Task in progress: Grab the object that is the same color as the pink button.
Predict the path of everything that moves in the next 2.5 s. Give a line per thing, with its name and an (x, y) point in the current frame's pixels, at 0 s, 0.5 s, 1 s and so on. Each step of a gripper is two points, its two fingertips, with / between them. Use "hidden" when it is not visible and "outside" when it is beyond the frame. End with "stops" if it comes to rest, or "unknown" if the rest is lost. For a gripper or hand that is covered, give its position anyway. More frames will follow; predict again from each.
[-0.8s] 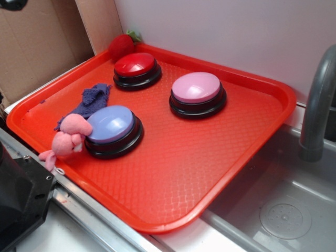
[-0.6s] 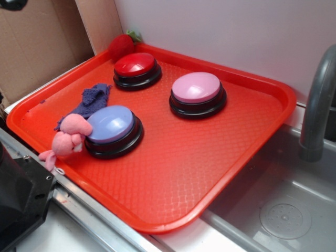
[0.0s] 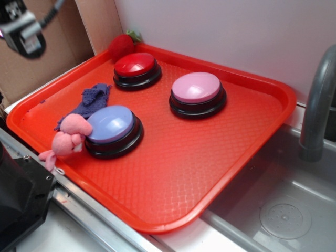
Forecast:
pink plush bunny: (67, 138) (67, 138) (67, 138) (66, 137) (65, 137) (60, 130)
robot's right gripper: (13, 37)/(37, 49) (43, 83)/(64, 102) (53, 115)/(75, 136) (53, 130)/(76, 150) (59, 136)/(80, 156) (57, 133)/(71, 146)

